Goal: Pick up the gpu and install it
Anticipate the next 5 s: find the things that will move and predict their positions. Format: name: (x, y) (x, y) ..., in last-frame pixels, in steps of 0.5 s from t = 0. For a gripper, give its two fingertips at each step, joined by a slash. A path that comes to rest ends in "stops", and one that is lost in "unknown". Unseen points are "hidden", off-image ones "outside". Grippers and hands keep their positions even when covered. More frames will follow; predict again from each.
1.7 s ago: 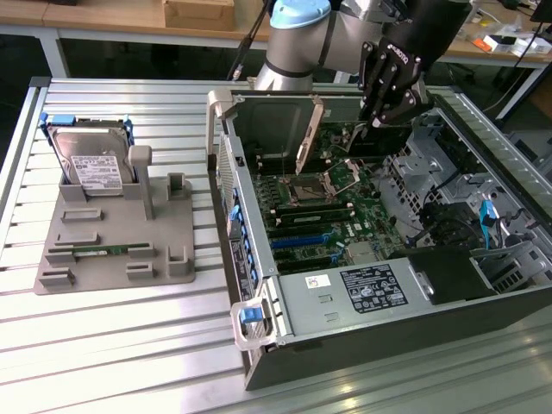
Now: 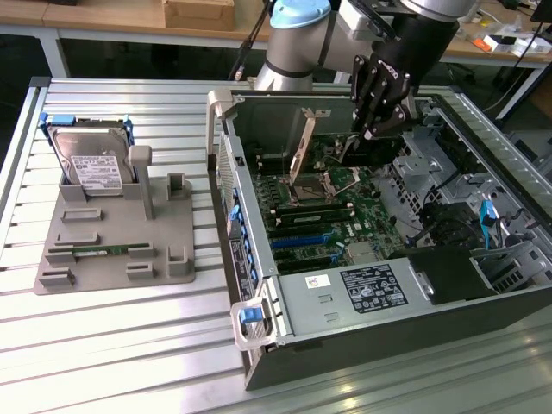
graphics card with metal bracket: (344, 152) (342, 154) (340, 156) (338, 158) (337, 159) (337, 162) (337, 165) (336, 166) (335, 168) (334, 171) (332, 174)
gripper: (354, 138)/(359, 147) (352, 142)/(357, 150) (351, 144)/(355, 153) (348, 144)/(352, 153) (347, 147)/(351, 156) (348, 150)/(352, 159) (348, 153)/(352, 162) (347, 155)/(351, 164) (347, 157)/(351, 166) (345, 160)/(349, 169) (343, 165)/(346, 175)

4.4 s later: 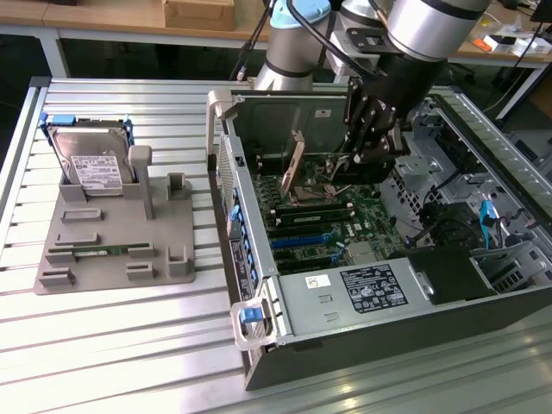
graphics card with metal bracket: (334, 170) (332, 174) (330, 177) (329, 179) (327, 181) (325, 185) (323, 189) (321, 190) (318, 192) (316, 195) (314, 199)
gripper: (346, 159)/(350, 168) (343, 165)/(347, 174) (342, 167)/(346, 176) (340, 169)/(343, 178) (339, 171)/(342, 180) (337, 175)/(341, 184) (336, 179)/(339, 188) (332, 180)/(336, 189) (329, 182)/(332, 192) (328, 185)/(331, 195) (326, 190)/(329, 200)

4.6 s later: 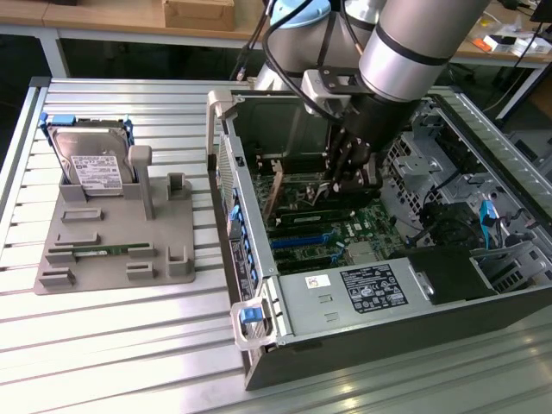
graphics card with metal bracket: (316, 196) (313, 200) (310, 203) (308, 205) (306, 208) (305, 212) (303, 217) (301, 222) stops
gripper: (327, 185)/(331, 195) (326, 190)/(329, 200) (322, 194)/(325, 203) (319, 196)/(322, 206) (317, 200)/(320, 210) (315, 205)/(318, 215) (314, 210)/(317, 220) (310, 213)/(313, 223) stops

